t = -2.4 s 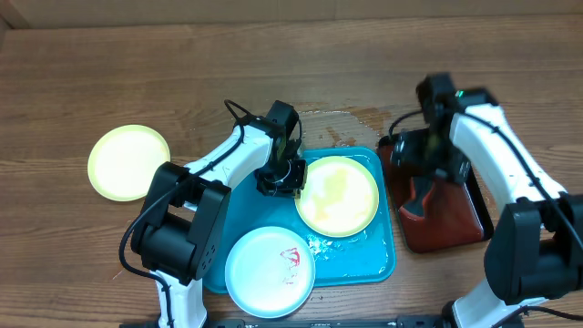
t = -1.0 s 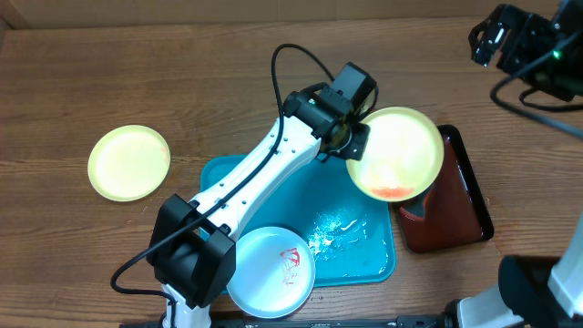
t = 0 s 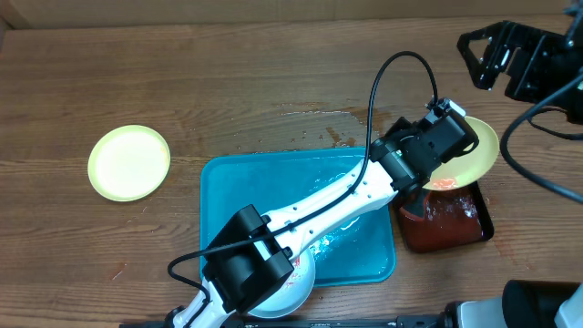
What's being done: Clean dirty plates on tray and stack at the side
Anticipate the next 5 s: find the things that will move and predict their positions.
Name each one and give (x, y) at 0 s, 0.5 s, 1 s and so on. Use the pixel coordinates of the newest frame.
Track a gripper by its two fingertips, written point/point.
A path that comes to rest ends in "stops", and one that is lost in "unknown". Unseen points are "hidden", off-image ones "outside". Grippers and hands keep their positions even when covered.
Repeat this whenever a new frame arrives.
yellow plate: (455, 153) (447, 144) (439, 135) (435, 144) (429, 154) (418, 146) (408, 138) (325, 103) (251, 91) (192, 115) (154, 143)
robot's left gripper: (411, 130)/(412, 130) (418, 112)/(418, 112) (423, 114)/(424, 114) (421, 112)/(421, 113) (429, 127)/(429, 127) (426, 137)/(427, 137) (380, 114)/(380, 115) (283, 80)/(283, 80) (227, 103)/(228, 103) (162, 133)/(162, 133) (121, 190)/(121, 190)
robot's right gripper: (461, 41)/(516, 51) (469, 35)/(527, 42) (469, 35)/(526, 42) (469, 35)/(526, 42) (468, 36)/(526, 43) (468, 37)/(525, 44) (467, 39)/(524, 47) (464, 47)/(520, 55) (457, 46)/(511, 56) (451, 49)/(503, 61) (451, 49)/(503, 61)

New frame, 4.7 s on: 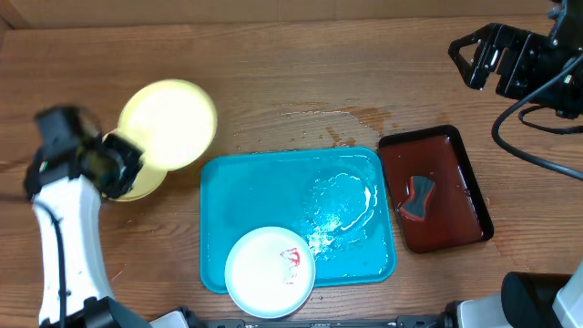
yellow plate: (168, 124) (144, 155) (127, 172) (121, 171) (126, 165) stops
light blue plate: (270, 272) (270, 272) (270, 272) (270, 272) (270, 272) (270, 272) (270, 272) (270, 272) (278, 265) (288, 258) (289, 231)
robot's left gripper: (139, 163)/(139, 163) (114, 194)/(114, 194) (112, 212)/(113, 212) (101, 215)/(108, 194) (114, 191)/(116, 186) (130, 182)/(141, 164) (217, 182)/(242, 178) (213, 222)/(249, 224) (223, 257)/(251, 257) (248, 267)/(248, 267) (230, 212)/(255, 205)
robot's right gripper: (451, 49)/(503, 61) (450, 50)/(502, 61) (450, 50)/(502, 61) (449, 50)/(501, 61) (447, 50)/(497, 62) (449, 49)/(499, 62) (436, 65)/(483, 86) (430, 99)/(477, 120) (430, 100)/(477, 120) (430, 100)/(477, 119) (430, 94)/(477, 113)

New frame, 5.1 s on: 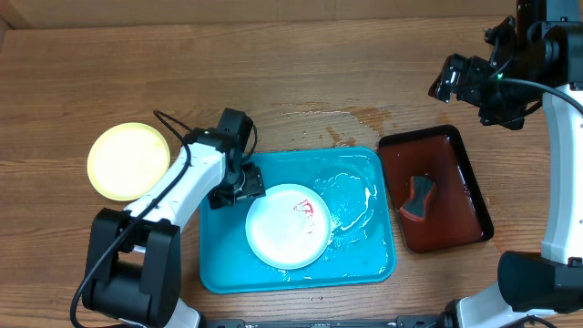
light blue plate: (289, 226) (289, 226) (298, 217) (294, 192) (293, 186) (294, 187) (296, 190) (301, 200) (306, 206) (309, 206) (313, 205)
red and dark green sponge: (417, 198) (417, 198) (417, 198) (417, 198) (417, 198) (416, 197) (427, 197) (432, 199) (417, 199) (378, 197) (339, 196)
robot's left gripper: (228, 203)/(257, 195) (232, 226)/(258, 219) (260, 225)/(261, 225) (253, 200)/(253, 200) (254, 190)/(254, 190) (255, 191)/(255, 191) (255, 193)/(256, 193) (259, 197)/(259, 197) (269, 207)/(269, 207) (272, 204)/(272, 204) (276, 202)/(276, 202)
robot's right gripper: (430, 94)/(477, 113) (430, 94)/(477, 113) (430, 94)/(477, 113) (431, 112)/(471, 130) (420, 183)/(450, 199) (413, 199)/(424, 206) (426, 203)/(426, 203) (440, 199)/(440, 199) (437, 204)/(437, 204) (439, 173)/(439, 173) (343, 179)/(344, 179)

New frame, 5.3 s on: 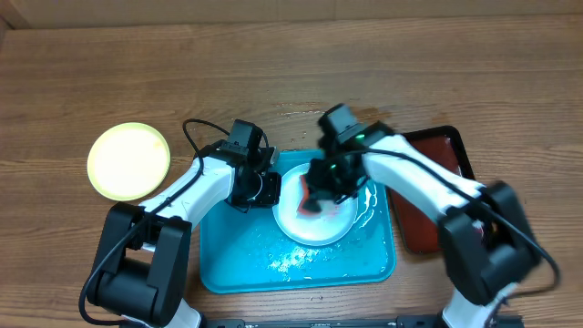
red and dark green sponge: (315, 195) (327, 192) (338, 188) (331, 189) (328, 185) (349, 200) (311, 223) (316, 198) (325, 194) (345, 188) (399, 177)
robot's right gripper: (313, 197)/(313, 197) (328, 207)/(328, 207) (348, 190)/(348, 190) (321, 197)/(322, 197) (326, 188)/(326, 188) (355, 204)/(356, 204) (311, 226)/(311, 226) (319, 198)/(319, 198) (358, 203)/(358, 203) (333, 188)/(333, 188) (414, 171)/(414, 171)

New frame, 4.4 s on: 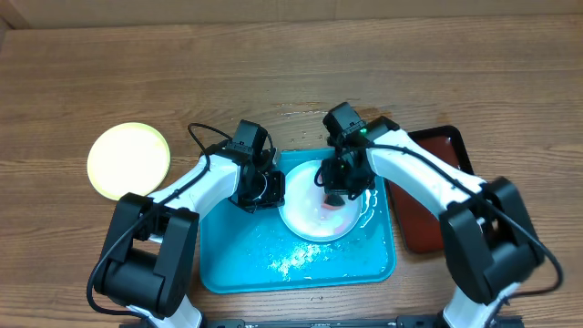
light blue plate: (321, 200) (321, 200) (321, 200) (320, 201) (318, 202) (325, 187) (353, 167) (377, 143) (404, 142) (434, 147) (441, 132)
red and dark green sponge: (332, 191) (394, 176) (419, 183) (424, 188) (425, 192) stops
robot's left gripper: (281, 203)/(282, 203) (281, 203)/(282, 203) (281, 203)/(282, 203) (281, 203)/(282, 203) (281, 203)/(281, 203) (281, 181)/(281, 181) (314, 155)/(314, 155) (329, 135)/(329, 135) (375, 109)/(375, 109) (404, 119)/(404, 119) (416, 109)/(416, 109)
robot's right gripper: (336, 192)/(336, 192) (398, 175)/(398, 175) (437, 176)/(437, 176) (409, 183)/(445, 207) (418, 125)/(460, 150) (446, 59)/(497, 87) (523, 36)/(578, 75) (581, 40)/outside (572, 46)/outside (573, 44)/outside outside

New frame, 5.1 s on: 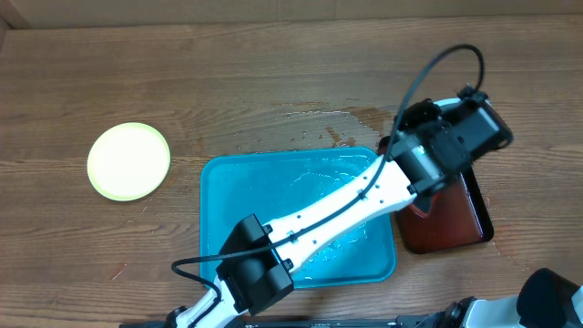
light blue plate: (441, 128) (448, 142) (440, 132) (435, 134) (442, 155) (443, 146) (443, 151) (446, 146) (412, 117) (354, 77) (229, 50)
robot's left gripper: (422, 110)/(422, 110) (438, 114)/(438, 114) (434, 108)/(434, 108) (434, 116)/(434, 116) (439, 136)/(439, 136) (432, 113)/(432, 113) (434, 110)/(434, 110) (428, 111)/(428, 112) (411, 113)/(411, 113) (306, 71)/(307, 71) (184, 66)/(184, 65)

